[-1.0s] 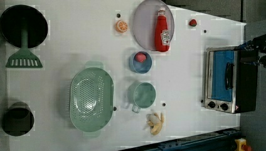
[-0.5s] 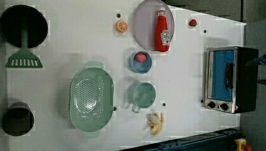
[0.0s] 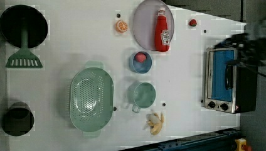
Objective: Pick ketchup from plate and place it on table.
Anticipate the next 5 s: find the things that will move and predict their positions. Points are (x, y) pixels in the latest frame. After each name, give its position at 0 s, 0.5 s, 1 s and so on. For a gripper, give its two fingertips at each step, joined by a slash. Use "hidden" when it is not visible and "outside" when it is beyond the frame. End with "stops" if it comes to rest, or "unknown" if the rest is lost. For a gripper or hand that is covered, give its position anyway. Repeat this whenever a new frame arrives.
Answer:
red ketchup bottle: (162, 32) (162, 32) (162, 32) (162, 32) (162, 32) (161, 30) (170, 36) (208, 27) (233, 46) (199, 70) (182, 81)
black robot gripper: (213, 47)/(225, 63) (172, 49)/(185, 56) (164, 42)/(177, 47) (157, 32)/(170, 35) (153, 33)/(165, 35) (153, 31)/(164, 32) (160, 38)/(172, 39) (196, 29)/(209, 31) (220, 46)/(233, 49) (189, 70)/(199, 72) (173, 80)/(184, 81)

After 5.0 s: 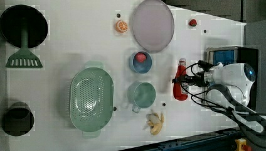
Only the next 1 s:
red ketchup bottle: (181, 81) (173, 81) (174, 80)
black robot gripper: (172, 81)/(182, 82) (177, 68)/(189, 73) (201, 45)/(215, 56)

